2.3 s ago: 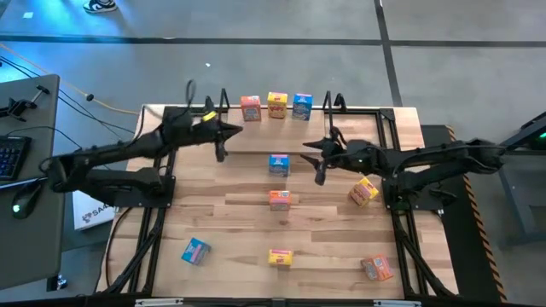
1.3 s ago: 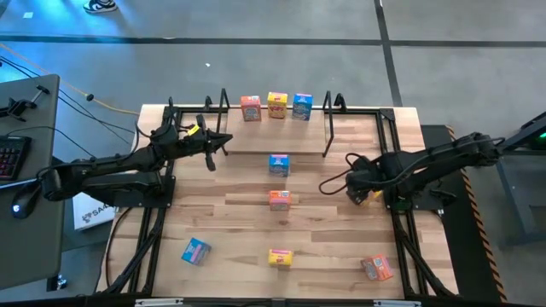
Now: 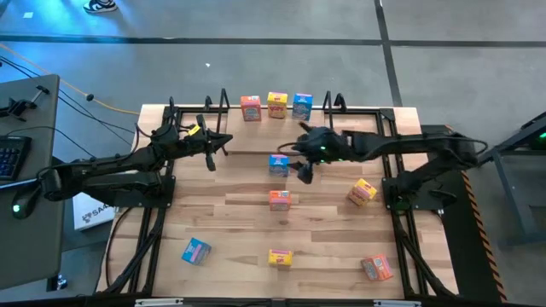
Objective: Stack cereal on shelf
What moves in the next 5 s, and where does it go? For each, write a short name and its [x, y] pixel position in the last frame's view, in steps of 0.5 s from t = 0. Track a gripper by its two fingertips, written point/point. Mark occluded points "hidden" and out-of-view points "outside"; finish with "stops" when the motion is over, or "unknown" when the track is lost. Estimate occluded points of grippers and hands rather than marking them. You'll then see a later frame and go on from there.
blue cereal box: [279, 165] [279, 165] [279, 165] [286, 145] [300, 121] stops
robot's right gripper: [287, 164]/[291, 149] [276, 167]/[278, 150] [277, 167]/[278, 159] [286, 148]/[286, 140] [299, 125]/[300, 118] [299, 122]/[299, 115] [300, 121]/[301, 112] [298, 118]/[300, 106] [313, 122]/[314, 120] [309, 122]/[309, 122] [309, 138]/[309, 138]

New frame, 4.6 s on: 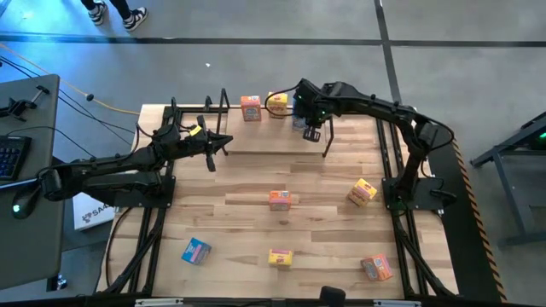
yellow cereal box: [363, 192] [363, 192] [363, 192] hidden hidden hidden hidden [282, 148] [275, 127] [275, 123] [273, 123]
robot's right gripper: [309, 122]/[309, 122] [304, 147]/[304, 147] [329, 165]/[329, 164] [359, 190]/[371, 179] [360, 197]/[372, 187] [354, 196]/[359, 192] [319, 179]/[322, 173] [287, 148]/[286, 142] [278, 130]/[278, 124] [277, 128]/[277, 118] [272, 120]/[273, 107]

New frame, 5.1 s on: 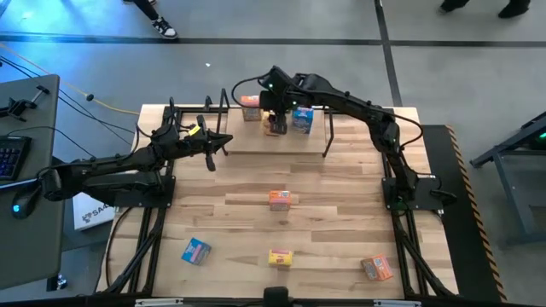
robot's left gripper: [233, 137]/[233, 137] [233, 137]/[233, 137] [233, 137]/[233, 137] [233, 137]/[233, 137] [233, 137]/[233, 137] [233, 137]/[233, 137] [233, 137]/[233, 137] [234, 139]/[234, 139] [254, 164]/[253, 166] [272, 189]/[271, 202] [279, 186]/[278, 203]
robot's right gripper: [268, 119]/[269, 108] [259, 119]/[259, 119] [262, 119]/[262, 119] [267, 122]/[267, 122] [269, 134]/[269, 134] [269, 129]/[269, 129] [270, 126]/[270, 126] [269, 141]/[269, 141] [293, 150]/[293, 150] [299, 152]/[299, 152] [299, 153]/[299, 153]

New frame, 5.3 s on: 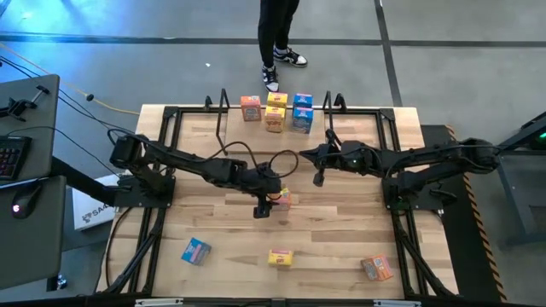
orange cereal box: [280, 200] [280, 200] [269, 171] [263, 154] [257, 137] [251, 120] stops
robot's left gripper: [279, 187]/[279, 203] [278, 193]/[277, 202] [266, 166]/[265, 174] [246, 128]/[247, 135] [248, 119]/[250, 127] [248, 114]/[250, 125] [246, 107]/[249, 120] [241, 117]/[241, 123] [241, 116]/[242, 117] [241, 122]/[241, 124] [238, 119]/[239, 121]

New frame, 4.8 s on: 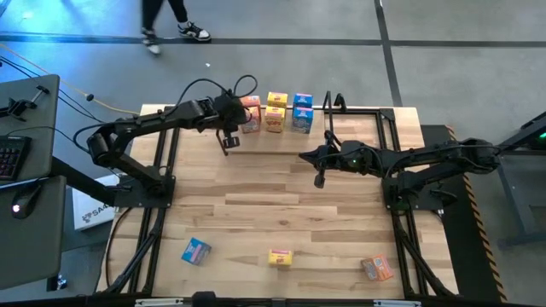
yellow cereal box: [281, 258] [281, 258] [281, 258] [280, 257] [280, 256] [278, 253] [271, 215] [269, 151] [272, 130] stops
robot's left gripper: [238, 122]/[238, 123] [241, 117]/[242, 118] [252, 137]/[252, 138] [251, 155]/[252, 156] [252, 158]/[252, 159] [250, 162]/[250, 163] [246, 164]/[247, 165] stops
robot's right gripper: [299, 155]/[299, 155] [299, 155]/[299, 155] [293, 178]/[295, 169] [287, 247]/[286, 225] [279, 268]/[279, 247] [280, 258]/[282, 249] [269, 225]/[269, 216] [267, 144]/[268, 137] [271, 134]/[272, 127] [271, 133]/[274, 123] [268, 130]/[271, 117]

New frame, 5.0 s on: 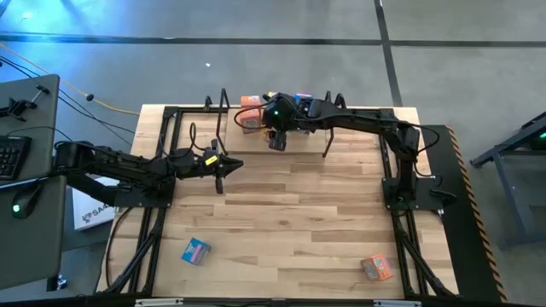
robot's right gripper: [268, 130]/[271, 117] [273, 135]/[273, 134] [271, 132]/[271, 132] [271, 153]/[271, 153] [289, 183]/[289, 183] [319, 217]/[322, 209] [352, 241]/[363, 231] [375, 270]/[392, 263] [374, 274]/[391, 268] [372, 271]/[389, 264] [369, 271]/[385, 264]

